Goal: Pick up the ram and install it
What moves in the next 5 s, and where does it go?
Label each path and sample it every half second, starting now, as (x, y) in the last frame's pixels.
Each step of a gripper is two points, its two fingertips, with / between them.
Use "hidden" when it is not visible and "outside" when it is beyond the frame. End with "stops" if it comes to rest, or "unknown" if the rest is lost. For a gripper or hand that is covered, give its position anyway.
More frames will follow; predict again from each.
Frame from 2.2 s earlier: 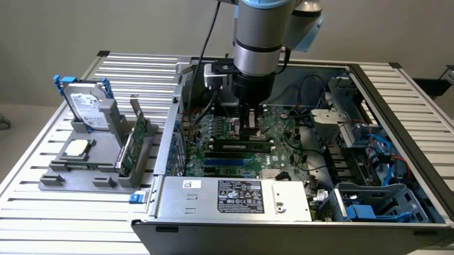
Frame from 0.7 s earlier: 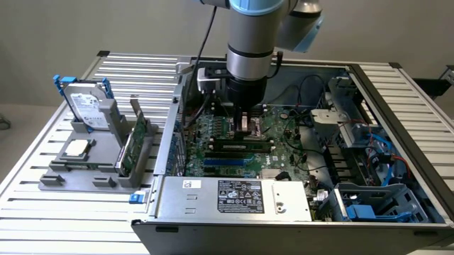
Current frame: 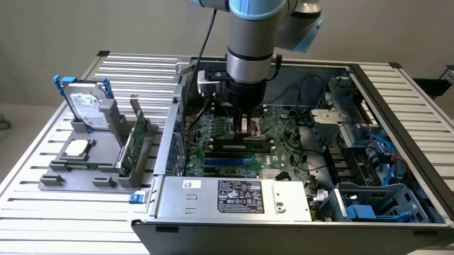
gripper: (238, 140)/(238, 140) (238, 140)/(238, 140) (239, 140)/(239, 140) (239, 140)/(239, 140) (239, 140)/(239, 140) (239, 141)/(239, 141) (239, 142)/(239, 142) (239, 142)/(239, 142) (240, 137)/(240, 137) (244, 136)/(244, 137) (247, 135)/(247, 135)

